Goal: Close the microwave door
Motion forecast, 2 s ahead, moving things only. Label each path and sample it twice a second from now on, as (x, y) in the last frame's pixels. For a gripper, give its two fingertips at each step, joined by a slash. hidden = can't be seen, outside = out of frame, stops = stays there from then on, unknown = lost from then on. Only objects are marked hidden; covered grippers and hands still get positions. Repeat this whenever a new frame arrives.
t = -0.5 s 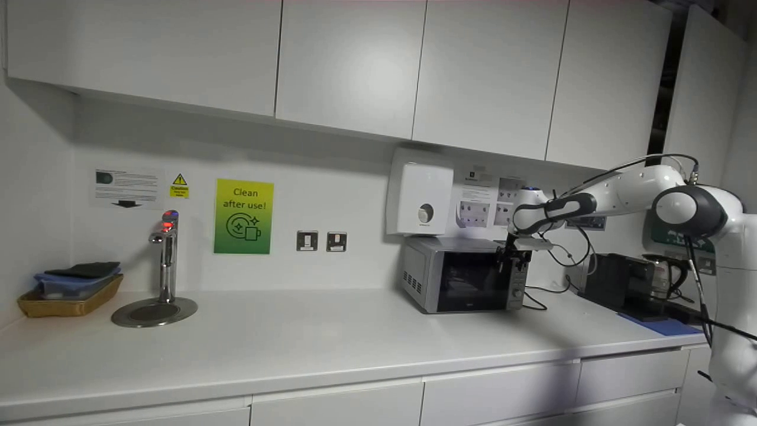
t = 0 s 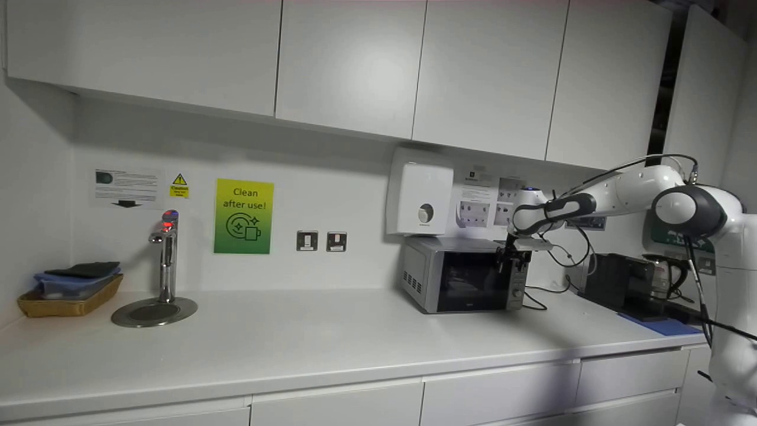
gripper: (519, 271)/(500, 272) (509, 267)/(492, 260) (518, 265)/(502, 258) (527, 266)/(512, 263) (529, 267)/(514, 264)

